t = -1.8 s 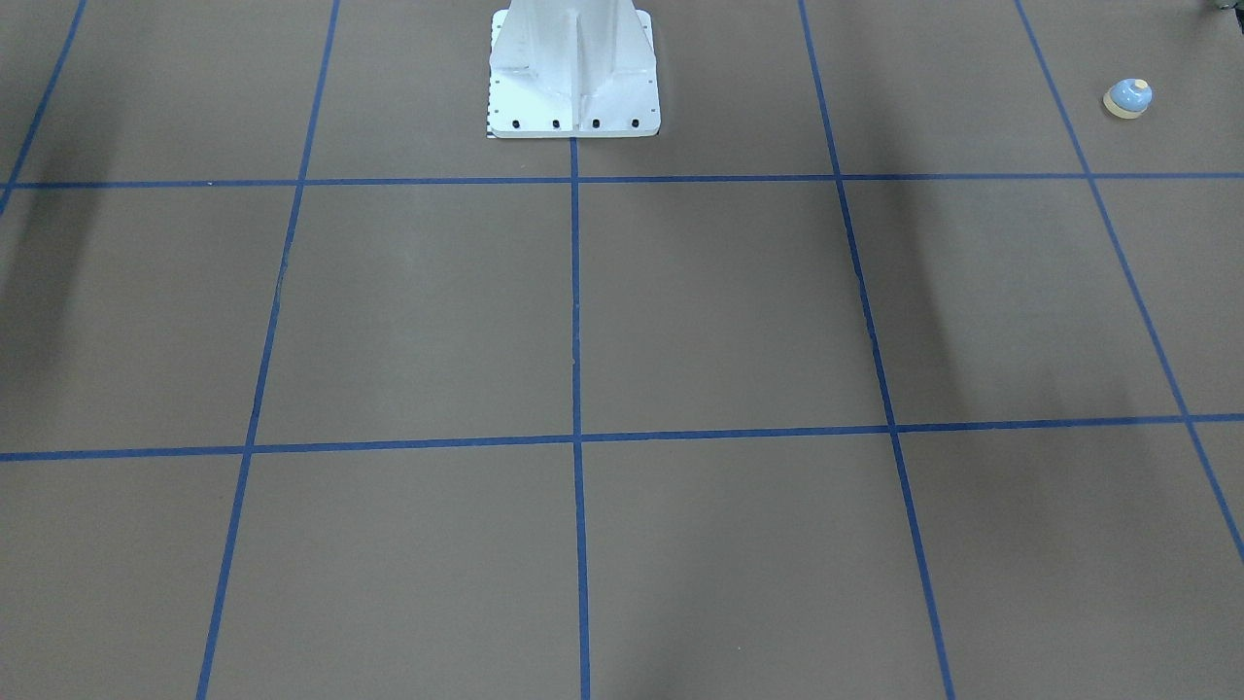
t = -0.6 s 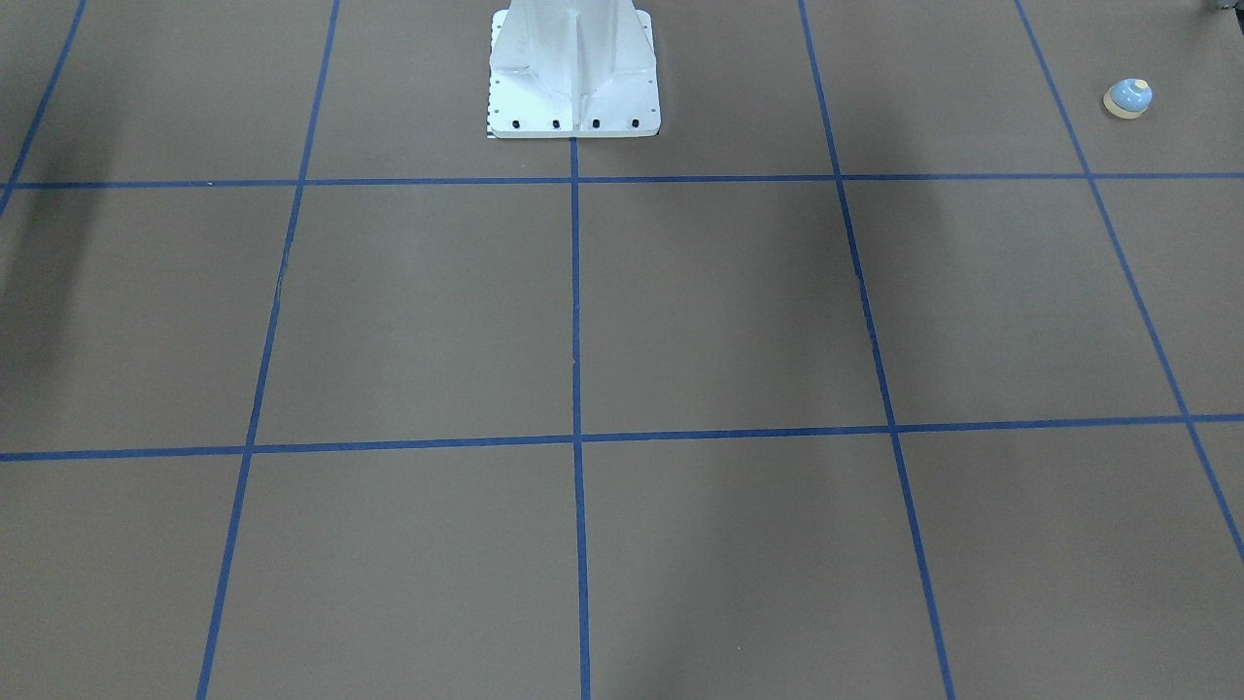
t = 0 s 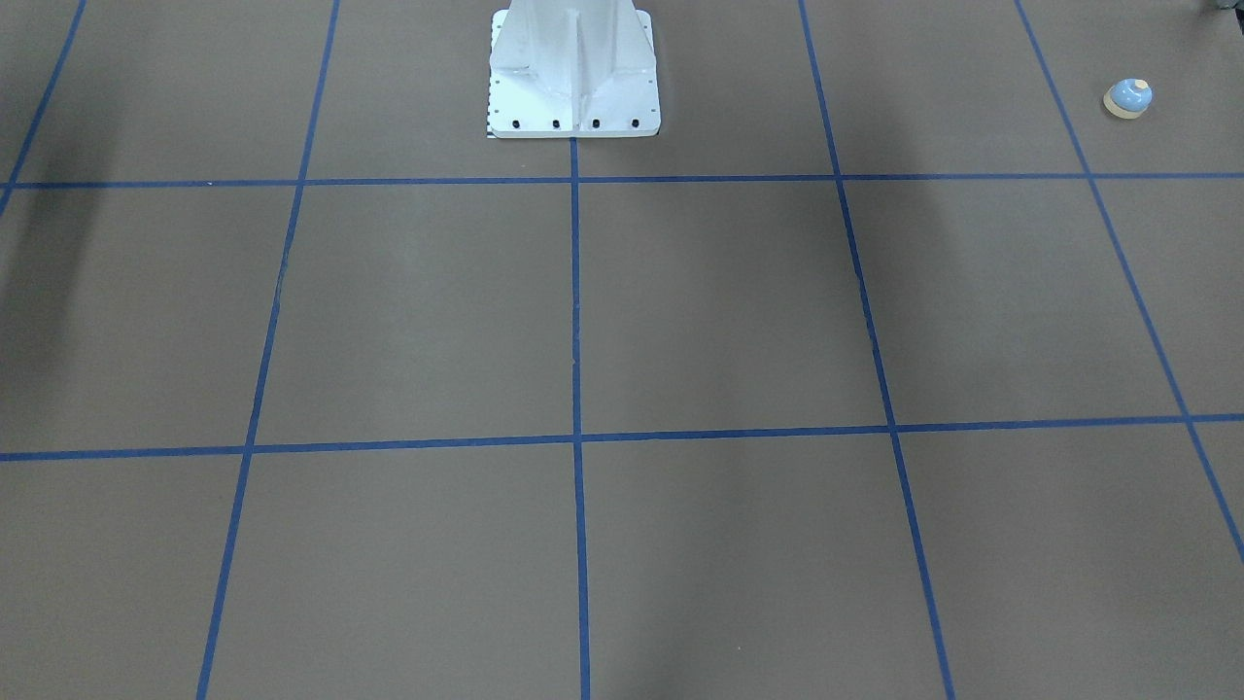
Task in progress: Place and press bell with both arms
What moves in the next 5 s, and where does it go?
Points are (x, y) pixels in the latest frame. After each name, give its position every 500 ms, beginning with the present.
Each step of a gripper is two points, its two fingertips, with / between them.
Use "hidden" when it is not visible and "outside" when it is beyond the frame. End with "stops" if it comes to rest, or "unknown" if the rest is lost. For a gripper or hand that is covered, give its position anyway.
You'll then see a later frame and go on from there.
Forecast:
robot's left gripper: outside outside/(1235, 160) (1179, 78)/(1185, 144) (1138, 85)/(1165, 137) (1125, 96)/(1160, 141) (1135, 99)/(1173, 139) (1140, 90)/(1179, 128) (1121, 85)/(1161, 122) (1123, 81)/(1163, 117) (1119, 77)/(1159, 114) (1116, 75)/(1156, 110)

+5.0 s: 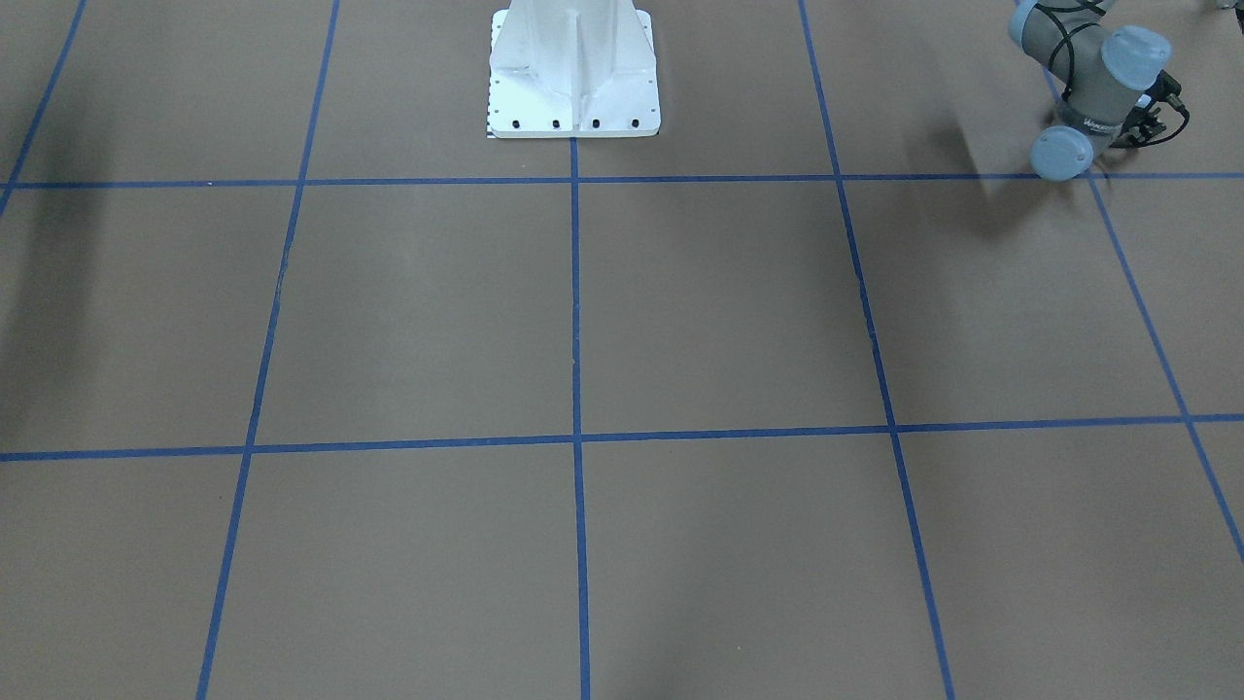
light blue call bell: hidden hidden hidden hidden hidden hidden hidden hidden hidden (1094, 383) (993, 381)
robot's left gripper: (1117, 74)/(1156, 110) (1124, 72)/(1157, 101) (1130, 71)/(1157, 95) (1138, 66)/(1165, 89) (1156, 53)/(1181, 78) (1187, 22)/(1209, 51) (1219, 36)/(1233, 72) outside outside (1228, 329)/(1204, 375) (1024, 387)/(981, 416)

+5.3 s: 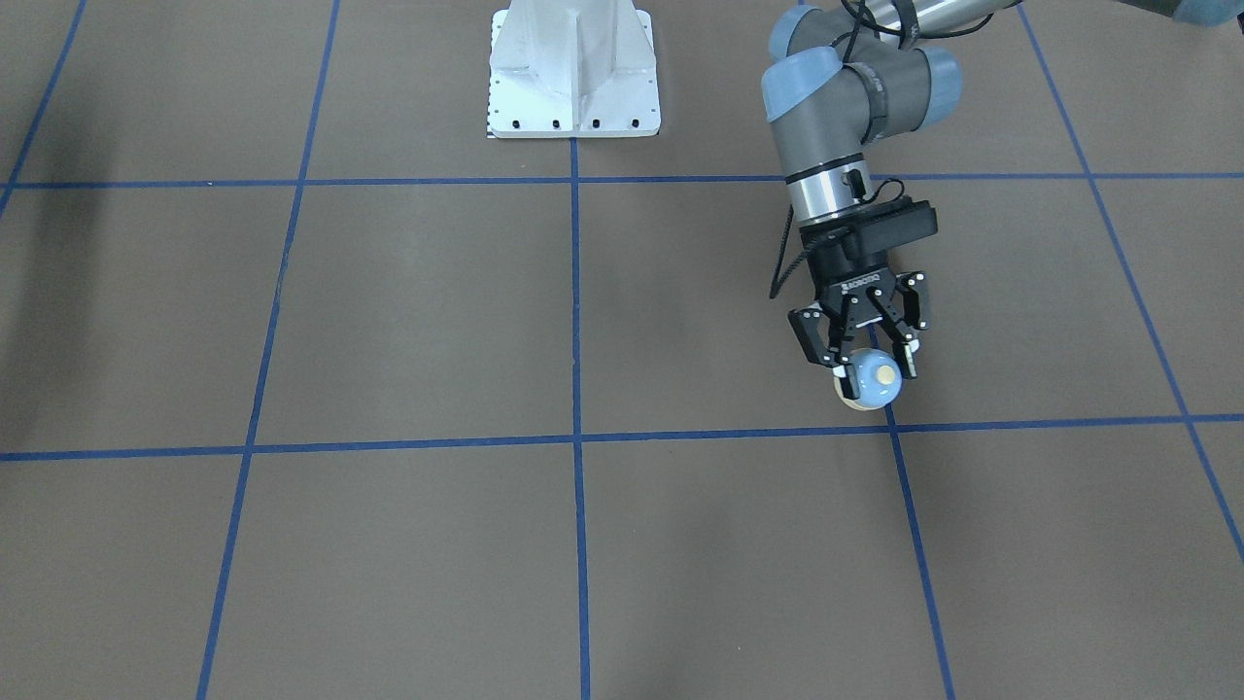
light blue call bell: (869, 379) (724, 392) (610, 397) (563, 387) (543, 378) stops
robot's left gripper: (908, 384)/(859, 402) (744, 417)/(691, 418) (618, 406)/(566, 399) (573, 404)/(525, 392) (554, 392)/(509, 377) (554, 388)/(511, 374) (556, 385)/(506, 368) (552, 371)/(486, 347) (561, 401)/(488, 371) (705, 489)/(622, 467) (964, 536)/(870, 520)
robot's right gripper: outside outside outside outside outside outside outside outside outside outside (61, 339)/outside

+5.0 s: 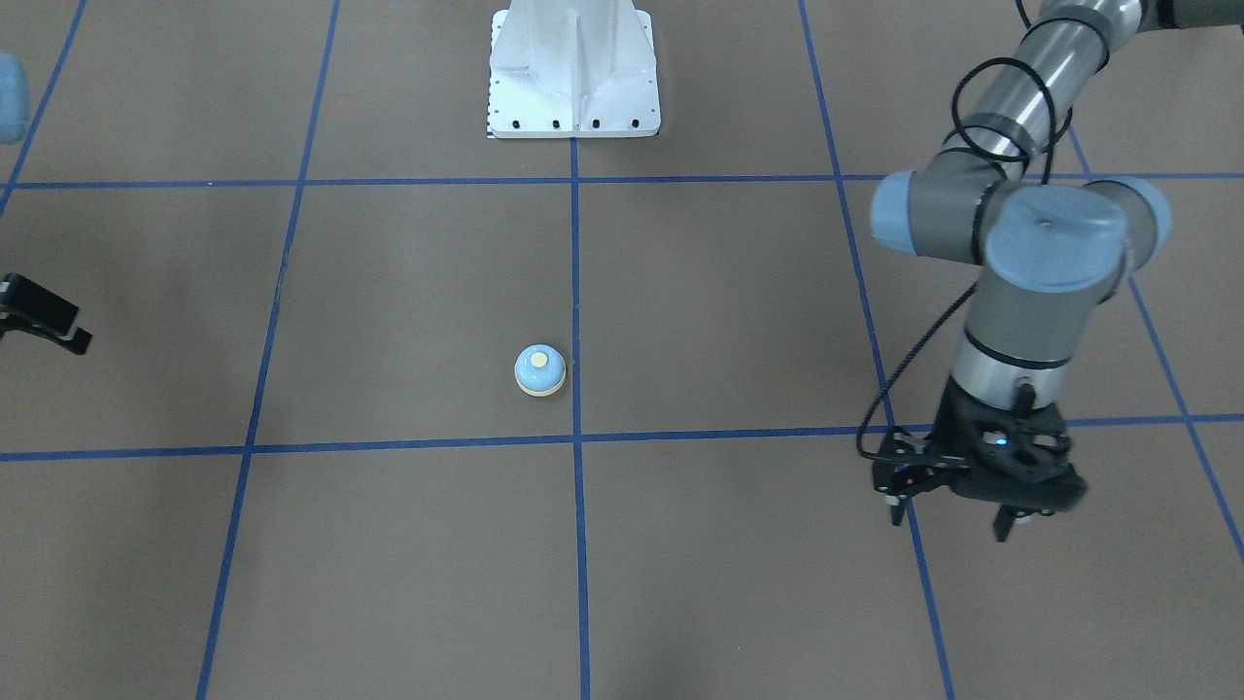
robot's left gripper: (978, 536)/(884, 520) (1118, 511)/(1026, 505) (1204, 476)/(1106, 462) (1229, 440)/(1130, 422) (1212, 430)/(1116, 411) (1207, 431)/(1111, 412) (1206, 432)/(1110, 412) (1206, 431)/(1110, 412) (1206, 431)/(1110, 411) (1220, 428)/(1122, 409) outside/(1223, 386)
robot's right gripper: (74, 340)/outside (259, 336)/(179, 339) (411, 317)/(336, 318) (491, 333)/(440, 330) (524, 343)/(521, 343) (542, 352)/(542, 352) (536, 358)/(536, 358) (535, 360)/(535, 360) (538, 361)/(538, 361) (463, 351)/(418, 348) (268, 320)/(183, 326)

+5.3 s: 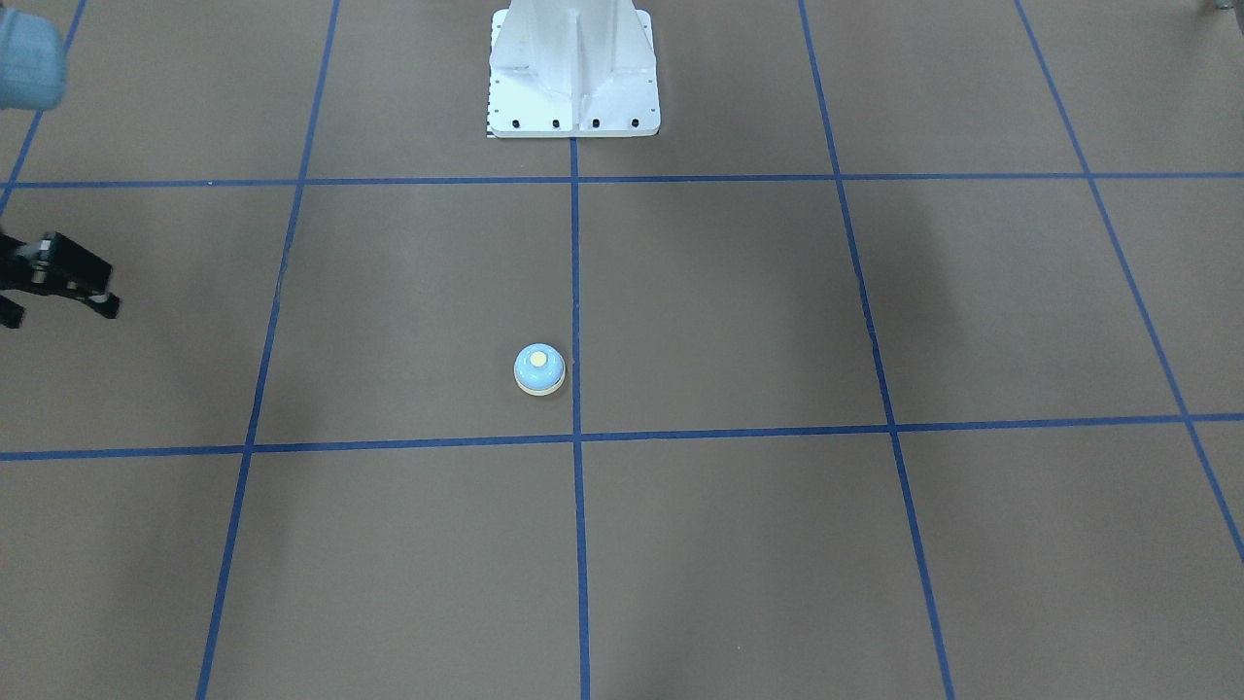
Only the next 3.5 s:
robot's right gripper: (113, 308)/(26, 318) outside outside outside stops

